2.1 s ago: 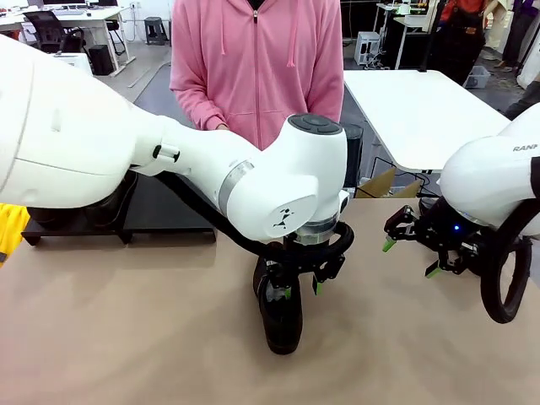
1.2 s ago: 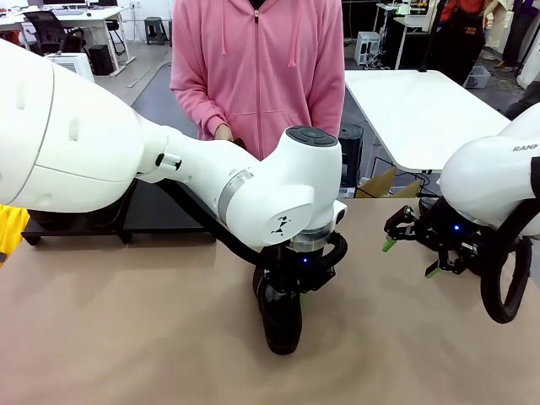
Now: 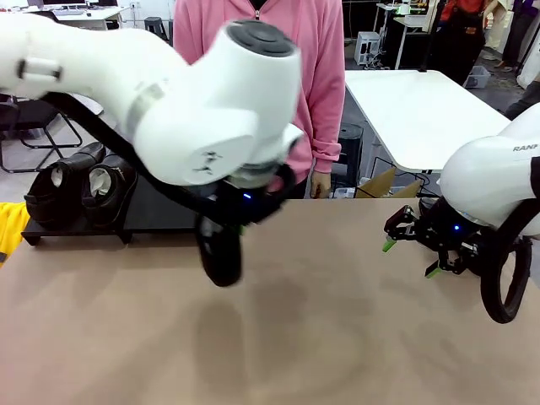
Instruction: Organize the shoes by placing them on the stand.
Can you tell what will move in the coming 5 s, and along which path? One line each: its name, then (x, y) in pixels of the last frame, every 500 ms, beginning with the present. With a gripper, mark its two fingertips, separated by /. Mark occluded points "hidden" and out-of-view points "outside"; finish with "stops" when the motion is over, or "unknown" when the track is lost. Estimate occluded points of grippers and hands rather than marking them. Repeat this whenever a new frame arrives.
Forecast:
black leather shoe: (218, 230) (171, 197) (165, 194) (154, 175) (153, 174) (156, 180) (156, 183) stops
robot's left gripper: (246, 235)/(243, 235) (182, 199)/(179, 199) (182, 199)/(180, 199) (171, 182)/(169, 181) (166, 174)/(164, 173) (169, 179)/(167, 179) (167, 180)/(165, 180) (167, 186)/(165, 185) (170, 190)/(161, 188) (176, 189)/(149, 183) (181, 191)/(147, 184)

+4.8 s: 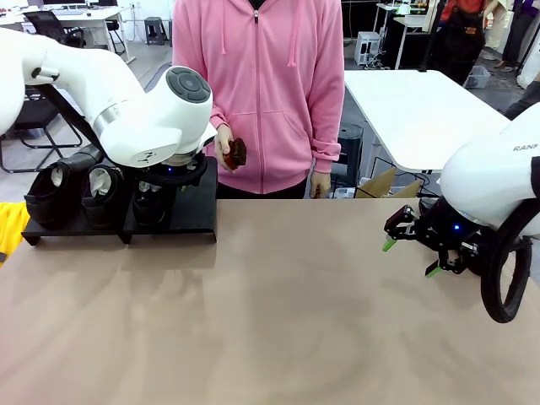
robot's left gripper: (181, 188)/(146, 181) (182, 191)/(147, 184) (182, 190)/(148, 183) (209, 164)/(170, 153) (257, 215)/(216, 203) (263, 235)/(224, 230) (276, 239)/(235, 231) stops
robot's right gripper: (425, 274)/(386, 248) (425, 274)/(386, 248) (425, 274)/(386, 248) (425, 274)/(386, 248) (425, 274)/(386, 248) (425, 274)/(386, 248) (428, 264)/(389, 241) (449, 212)/(408, 205) (459, 208)/(419, 203) (471, 210)/(431, 209) (481, 220)/(443, 223)

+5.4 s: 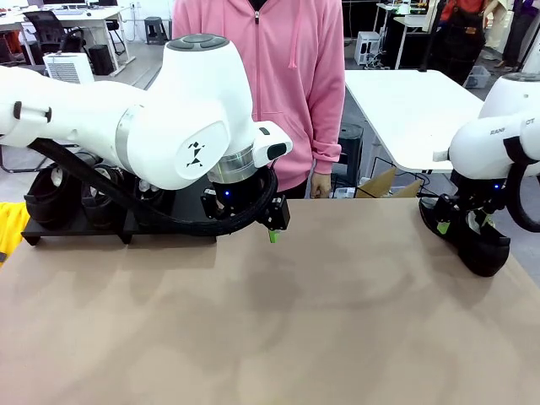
black leather shoe: (466, 236) (466, 236) (466, 236) (466, 236) (469, 225) (449, 231) (421, 272) (401, 272) (371, 274) (335, 276) (317, 279)
robot's left gripper: (274, 238)/(234, 230) (274, 238)/(234, 230) (274, 238)/(234, 230) (274, 238)/(234, 230) (274, 238)/(234, 230) (274, 238)/(234, 230) (274, 238)/(234, 230) (274, 238)/(234, 230) (247, 233)/(206, 227) (208, 237)/(164, 234) (215, 238)/(172, 235)
robot's right gripper: (478, 225)/(442, 231) (474, 233)/(439, 239) (464, 238)/(442, 241) (458, 239)/(453, 240) (459, 230)/(457, 230) (437, 227)/(434, 227) (406, 271)/(403, 271) (404, 272)/(402, 272) (358, 280)/(355, 280) (318, 278)/(316, 278) (304, 281)/(302, 281)

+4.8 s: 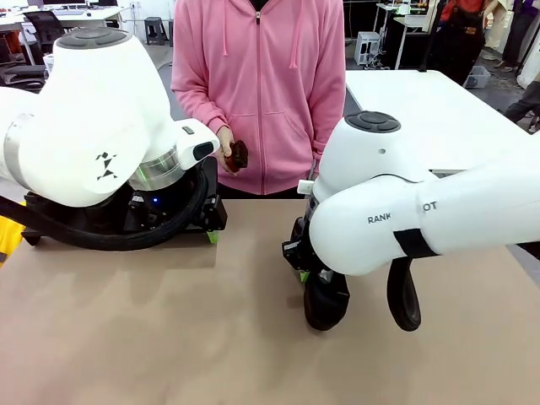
black leather shoe: (321, 274) (314, 282) stops
robot's left gripper: (213, 239)/(169, 235) (215, 238)/(172, 234) (215, 238)/(172, 234) (215, 238)/(172, 234) (215, 238)/(172, 234) (226, 244)/(183, 240) (294, 240)/(247, 244) (304, 243)/(258, 247) (363, 258)/(317, 262) (381, 270)/(337, 275) (375, 273)/(333, 277)
robot's right gripper: (307, 277)/(305, 277) (307, 284)/(296, 283) (316, 276)/(284, 270) (324, 279)/(282, 271) (324, 279)/(281, 271) (348, 256)/(305, 244) (433, 245)/(392, 222) (437, 250)/(397, 225) (477, 247)/(438, 219) stops

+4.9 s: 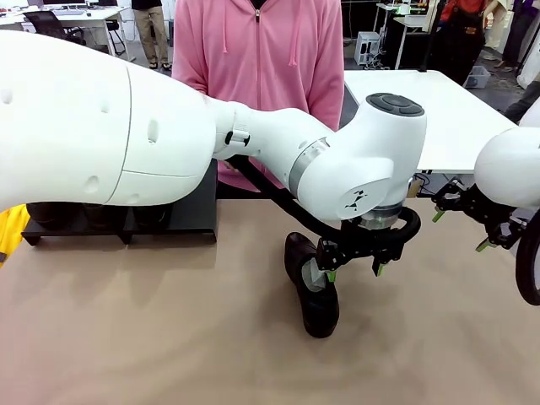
black leather shoe: (312, 284) (312, 284) (312, 284) (312, 284) (312, 284) (305, 274) (261, 229) (234, 215) (229, 210) (204, 179) (193, 179)
robot's left gripper: (376, 272)/(334, 277) (368, 277)/(326, 279) (359, 282)/(318, 283) (349, 291)/(323, 291) (336, 293)/(332, 293) (335, 289)/(333, 289) (287, 236)/(285, 236) (253, 227)/(251, 227) (248, 220)/(246, 219) (222, 187)/(220, 187) (211, 188)/(209, 187)

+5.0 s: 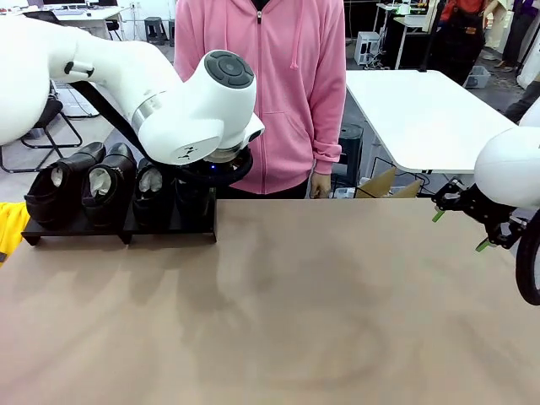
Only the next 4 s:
robot's left gripper: (211, 188)/(209, 187) (208, 189)/(207, 188) (205, 191)/(204, 191) (207, 194)/(205, 194) (212, 195)/(197, 192) (217, 184)/(196, 179) (211, 177)/(188, 171) stops

